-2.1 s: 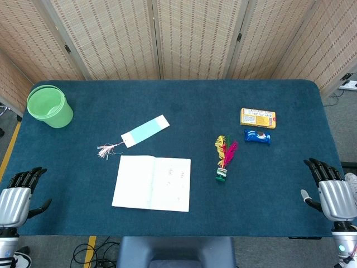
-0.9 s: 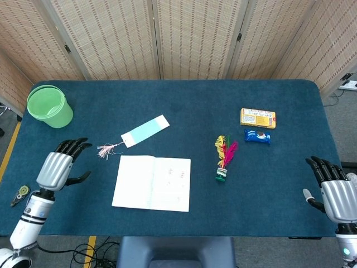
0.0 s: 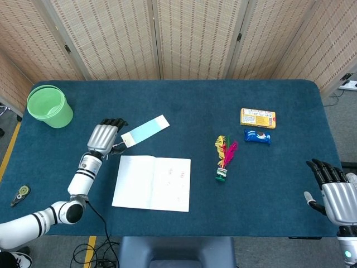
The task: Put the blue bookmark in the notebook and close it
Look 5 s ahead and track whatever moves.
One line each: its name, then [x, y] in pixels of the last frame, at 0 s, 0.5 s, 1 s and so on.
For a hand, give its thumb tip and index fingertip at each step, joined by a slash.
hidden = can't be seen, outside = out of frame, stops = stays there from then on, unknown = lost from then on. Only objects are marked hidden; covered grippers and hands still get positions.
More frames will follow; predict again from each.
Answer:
light blue bookmark with pink tassel: [142, 133] [142, 133] [142, 133] [142, 133] [142, 133] [145, 134] [153, 137] [158, 141] stops
left robot hand: [125, 149]/[128, 125] [129, 144]/[131, 126] [132, 137]/[136, 127] [139, 133]/[140, 125] [138, 132]/[139, 124] [141, 135]/[143, 127] [148, 139]/[151, 129] [151, 145]/[157, 128] [149, 153]/[155, 127] [146, 152]/[155, 127] [147, 160]/[160, 136]

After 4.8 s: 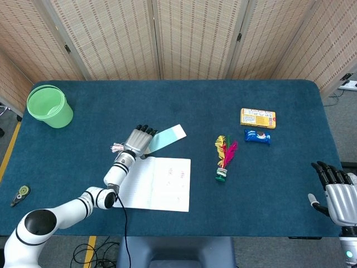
white lined notebook: [152, 183] [152, 183] [152, 183] [154, 189] [154, 194] stops
left robot hand: [144, 157]/[158, 131] [152, 165]/[163, 142] [155, 174]/[158, 154] [158, 184]/[159, 163] [155, 185]/[156, 164] [144, 168]/[153, 142] [143, 162]/[151, 134] [145, 159]/[151, 133] [146, 157]/[150, 134] [147, 156]/[149, 135] [146, 156]/[148, 138]

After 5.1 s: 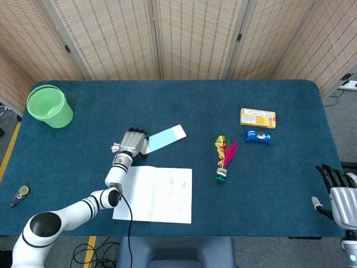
left robot hand: [146, 156]/[148, 138] [138, 157]/[140, 142] [143, 158]/[147, 137] [152, 157]/[156, 133] [152, 156]/[156, 133] [156, 160]/[161, 140] [156, 160]/[161, 141] [155, 159]/[159, 142] [153, 158]/[158, 143] [149, 156]/[153, 141] [147, 154]/[152, 139]

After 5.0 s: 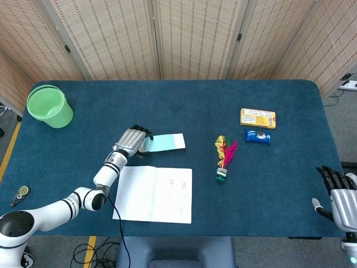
light blue bookmark with pink tassel: [156, 143] [164, 158] [174, 183] [178, 200] [174, 193] [171, 187] [171, 187] [171, 187] [171, 187] [170, 191] [166, 196]
left robot hand: [147, 154]/[152, 139] [153, 166]/[160, 153] [160, 187]/[169, 176] [165, 201]/[176, 193] [162, 194]/[173, 186] [155, 185]/[171, 171] [171, 196]/[173, 181] [182, 198]/[183, 182] [187, 199]/[187, 184] [186, 204]/[185, 189] [179, 211]/[180, 196]

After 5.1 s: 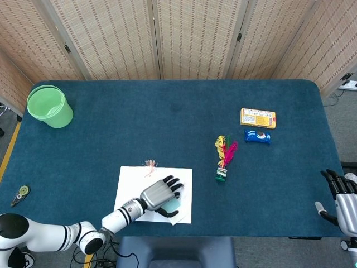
light blue bookmark with pink tassel: [166, 197] [163, 199] [155, 194] [153, 193] [153, 193] [154, 193] [157, 193] stops
left robot hand: [178, 212]/[178, 197] [173, 215]/[173, 200] [164, 211]/[164, 196] [152, 196]/[150, 182] [138, 187]/[135, 175] [139, 187]/[135, 175] [148, 189]/[145, 176] [156, 191]/[152, 178] [162, 193]/[159, 180] [161, 192]/[158, 179] [152, 184]/[148, 172]

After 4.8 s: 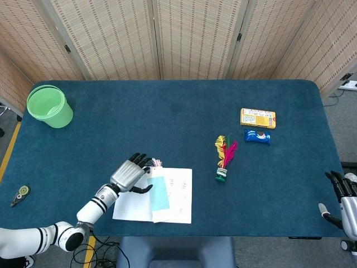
left robot hand: [152, 185]/[149, 173] [151, 183]/[147, 170] [157, 183]/[153, 171] [159, 177]/[155, 165] [163, 179]/[158, 167] [167, 181]/[163, 169] [156, 189]/[163, 174] [145, 207]/[165, 188] [147, 230]/[173, 212] [158, 232]/[183, 215] [160, 229]/[185, 211]

